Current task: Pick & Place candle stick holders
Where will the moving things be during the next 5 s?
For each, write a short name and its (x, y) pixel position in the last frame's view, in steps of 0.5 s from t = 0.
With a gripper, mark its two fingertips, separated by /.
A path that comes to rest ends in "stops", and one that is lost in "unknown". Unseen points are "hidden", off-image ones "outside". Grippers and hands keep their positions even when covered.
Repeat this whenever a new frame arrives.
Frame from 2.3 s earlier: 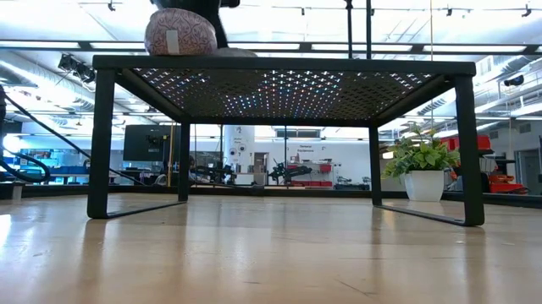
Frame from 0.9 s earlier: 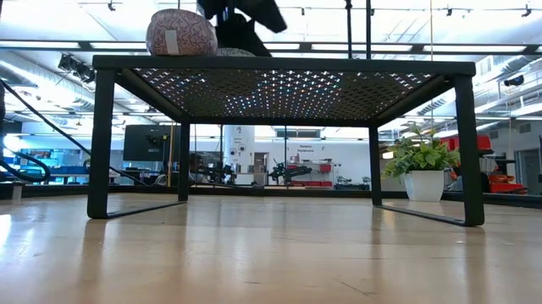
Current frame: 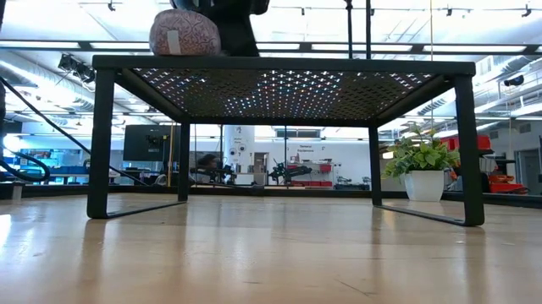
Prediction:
robot's left gripper: (251, 93)/(261, 73) (249, 92)/(261, 74) (207, 45)/(214, 27) (153, 56)/(170, 61) (169, 85)/(182, 98) (185, 119)/(195, 133) (187, 138)/(195, 149) (203, 157)/(203, 162) (202, 178)/(199, 186) (208, 179)/(207, 183) (209, 181)/(209, 181)

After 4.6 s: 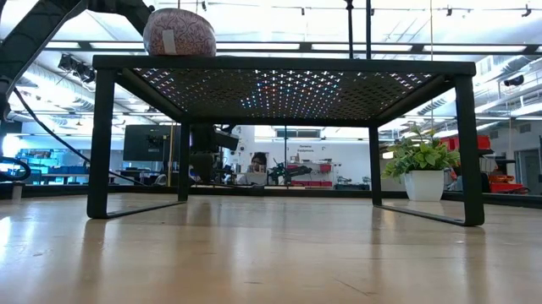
small grey candle holder: (201, 164) (199, 165) (199, 164) (202, 163) (205, 167) (205, 173) (202, 176) hidden hidden hidden hidden
robot's left gripper: (210, 180)/(209, 182) (207, 180)/(207, 180) (196, 178)/(196, 180) (203, 175)/(203, 182) (213, 176)/(213, 183) (208, 193)/(208, 199) (201, 195)/(201, 195) (193, 166)/(193, 166) (192, 120)/(192, 120) (195, 47)/(195, 47) outside

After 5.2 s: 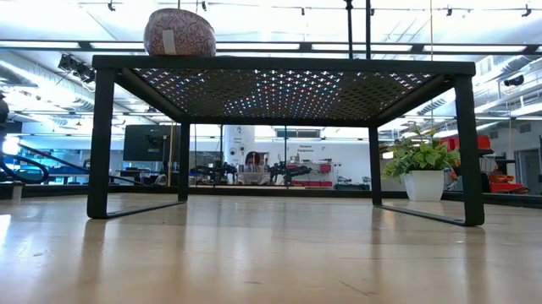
black candlestick holder: hidden hidden hidden hidden hidden hidden hidden hidden hidden (400, 2) (408, 14)

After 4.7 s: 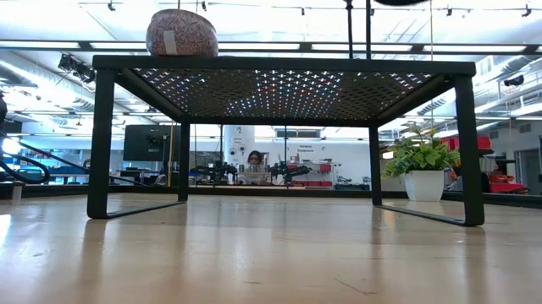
black candlestick holder: (400, 2) (414, 22) (419, 42) (401, 39) (402, 42) (397, 44) stops

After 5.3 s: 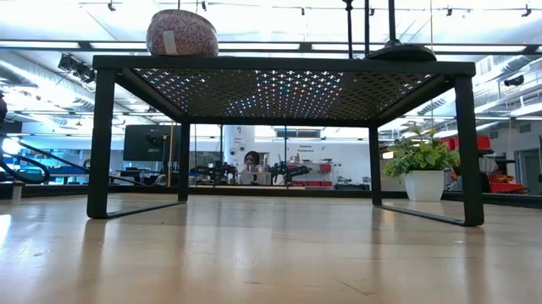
robot's left gripper: outside outside outside outside outside outside outside (150, 51)/(153, 44) (157, 79)/(155, 72) (155, 94)/(152, 88) (155, 94)/(152, 87)
robot's right gripper: outside outside outside outside outside outside outside outside (481, 13)/(460, 33) (485, 22)/(462, 46) (481, 23)/(459, 46)

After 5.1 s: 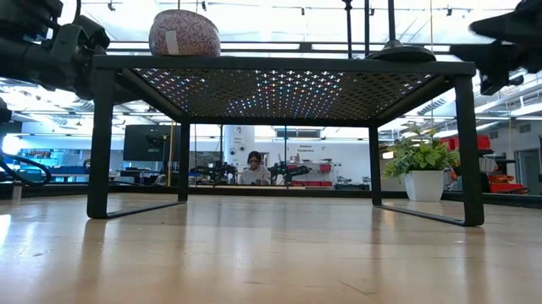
robot's left gripper: (155, 94)/(152, 87) (151, 83)/(148, 75) (150, 76)/(148, 67) stops
robot's right gripper: (471, 28)/(452, 49) (421, 67)/(422, 79) (420, 80)/(427, 89) stops

